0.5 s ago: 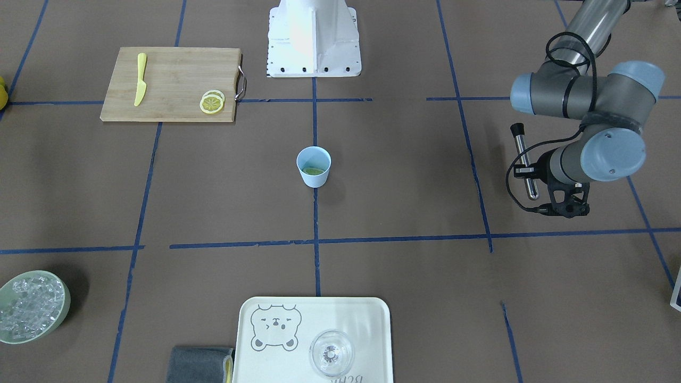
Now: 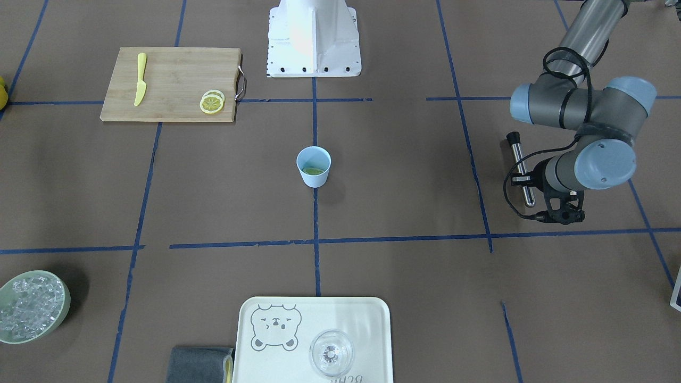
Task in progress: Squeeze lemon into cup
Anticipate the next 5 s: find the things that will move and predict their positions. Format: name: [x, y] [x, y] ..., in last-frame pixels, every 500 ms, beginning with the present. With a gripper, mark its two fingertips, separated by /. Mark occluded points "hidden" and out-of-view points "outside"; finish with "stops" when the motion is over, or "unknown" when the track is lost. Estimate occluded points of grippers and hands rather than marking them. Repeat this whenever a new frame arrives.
robot's left gripper: [529, 182]/[518, 182] [540, 181]/[511, 182] [560, 184]/[521, 183] [636, 188]/[589, 181] outside outside outside outside outside stops

